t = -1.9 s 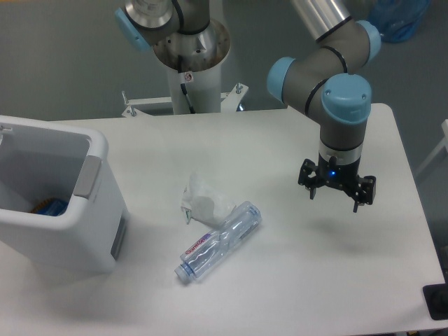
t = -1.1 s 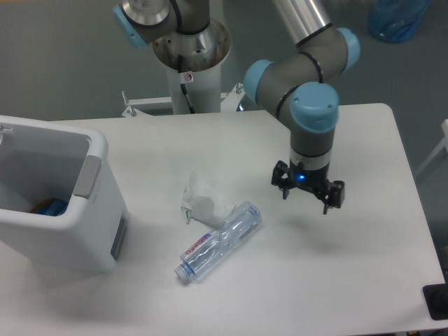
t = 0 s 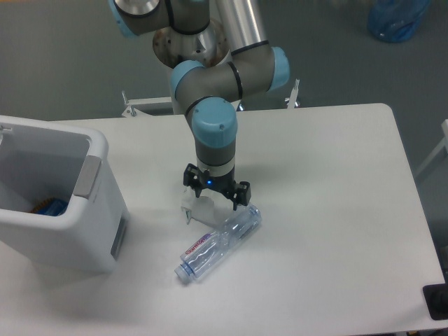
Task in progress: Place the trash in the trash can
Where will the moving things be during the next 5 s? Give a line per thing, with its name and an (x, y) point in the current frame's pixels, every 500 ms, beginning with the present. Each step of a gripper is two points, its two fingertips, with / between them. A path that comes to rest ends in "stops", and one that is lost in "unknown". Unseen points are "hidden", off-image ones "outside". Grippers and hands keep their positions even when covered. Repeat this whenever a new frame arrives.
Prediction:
crumpled white plastic wrapper: (206, 203) (207, 211) (208, 214) (211, 209) (197, 197) (132, 172) (54, 176) (49, 194) (56, 203) stops
clear plastic water bottle: (220, 242) (222, 245) (225, 249) stops
gripper: (236, 207)/(202, 195) (217, 208)/(196, 201) (202, 202)/(202, 202) (201, 191)/(201, 191) (199, 187)/(199, 187) (141, 156)/(141, 156) (47, 139)/(14, 122) (47, 150)/outside (208, 227)/(156, 215) (238, 267)/(194, 258) (246, 268)/(206, 251)

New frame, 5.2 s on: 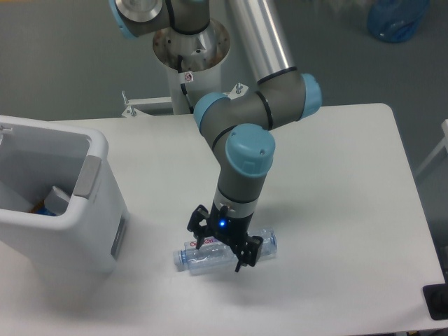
clear plastic water bottle: (227, 251) (227, 251) (227, 252) (223, 244) (214, 248) (192, 252) (139, 221) (20, 161) (18, 175) (27, 203) (27, 204)
gripper: (237, 268)/(202, 246) (215, 258)/(189, 231) (214, 269)/(190, 242) (212, 271)/(196, 254) (215, 277)/(202, 266) (186, 277)/(168, 266) (131, 259)/(107, 240) outside outside (89, 219)/(46, 172) (289, 259)/(241, 232)

